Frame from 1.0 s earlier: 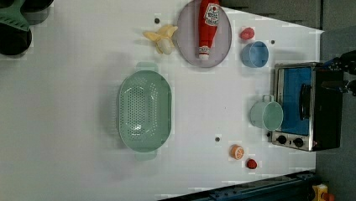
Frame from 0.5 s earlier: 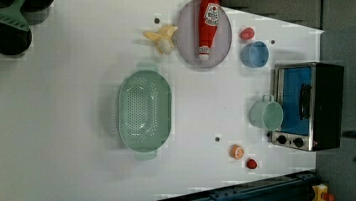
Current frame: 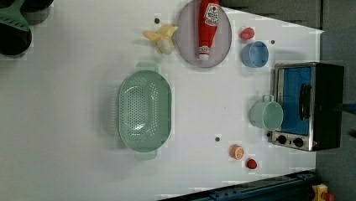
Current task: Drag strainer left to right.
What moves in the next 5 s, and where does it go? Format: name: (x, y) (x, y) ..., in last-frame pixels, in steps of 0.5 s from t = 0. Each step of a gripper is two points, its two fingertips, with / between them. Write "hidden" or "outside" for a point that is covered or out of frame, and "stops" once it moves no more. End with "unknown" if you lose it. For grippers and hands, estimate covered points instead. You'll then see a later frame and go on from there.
green oval strainer: (145, 111) (145, 111) (145, 111) (145, 111) (145, 111) (154, 111) (161, 111) (190, 105) (215, 104) (229, 108) (234, 108)
black robot gripper: (334, 108)/(354, 142) (224, 108)/(243, 133) (163, 110)/(176, 139) (144, 115)/(151, 143) (152, 100)/(156, 128) (161, 98)/(164, 123) (168, 97)/(171, 122) (195, 94)/(196, 117) (215, 95)/(216, 118) (228, 98)/(230, 120) (239, 94)/(244, 115)

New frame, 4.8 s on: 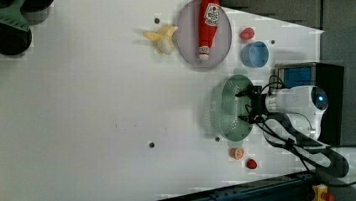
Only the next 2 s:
black robot gripper: (235, 95)/(238, 117) (246, 92)/(253, 113) (259, 90)/(271, 111) (311, 98)/(324, 123) (353, 110)/(354, 136)

